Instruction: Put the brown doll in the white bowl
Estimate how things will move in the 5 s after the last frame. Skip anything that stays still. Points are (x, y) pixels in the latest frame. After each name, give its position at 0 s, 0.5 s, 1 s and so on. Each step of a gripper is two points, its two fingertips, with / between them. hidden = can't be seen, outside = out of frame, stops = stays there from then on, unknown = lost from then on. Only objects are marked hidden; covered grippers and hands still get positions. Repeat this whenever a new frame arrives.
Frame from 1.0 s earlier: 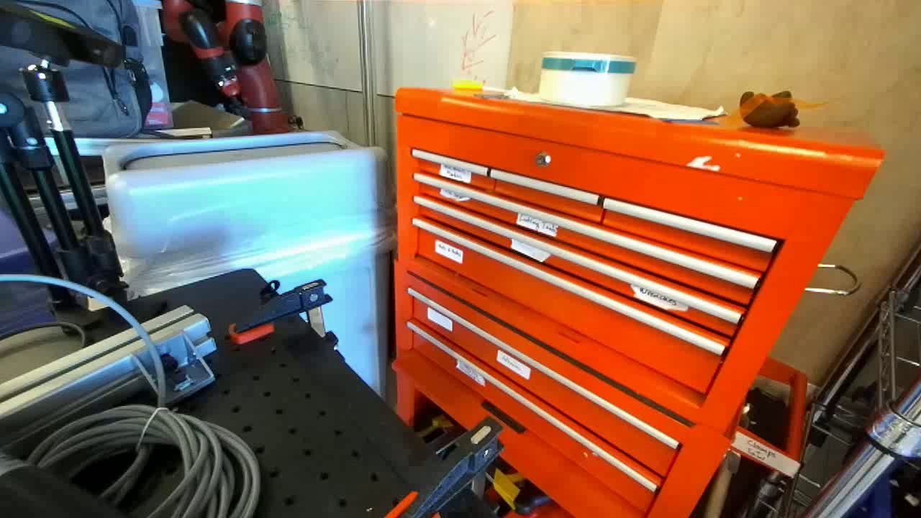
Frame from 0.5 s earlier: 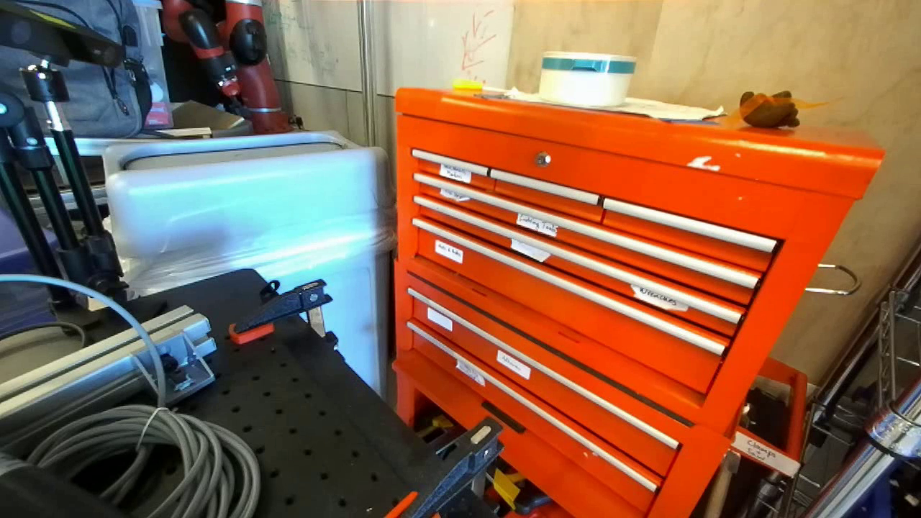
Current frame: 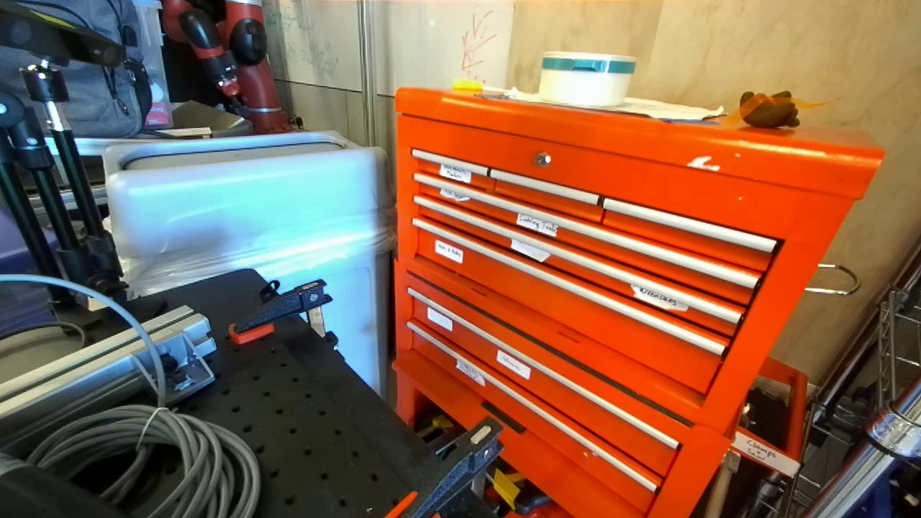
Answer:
black robot gripper: outside outside (360, 9)/(422, 27) (552, 43)/(639, 51) (676, 48)/(774, 46) (744, 72)/(832, 81) (745, 111)/(810, 125) outside outside outside outside

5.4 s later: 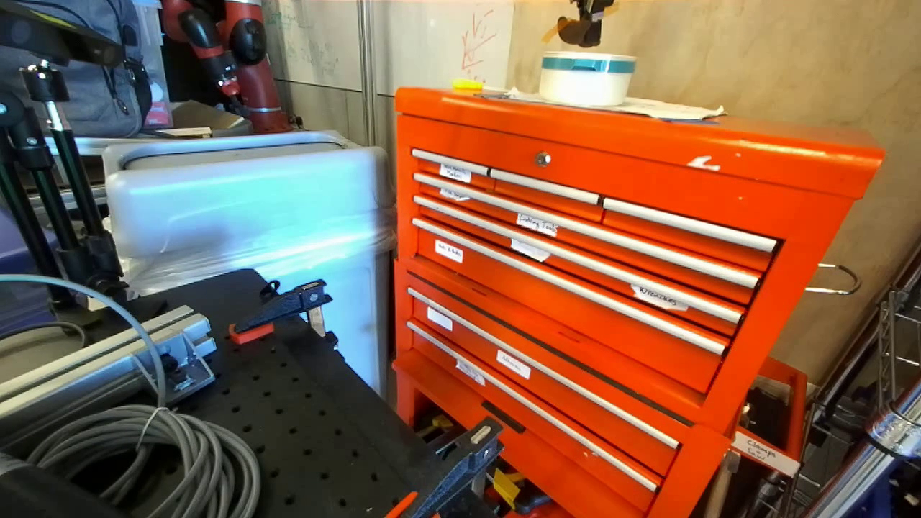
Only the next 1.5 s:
brown doll: (578, 32) (587, 46) (591, 55) hidden
black robot gripper: (584, 37)/(591, 45) (591, 47)/(601, 55) (595, 49)/(613, 57) (594, 42)/(622, 52)

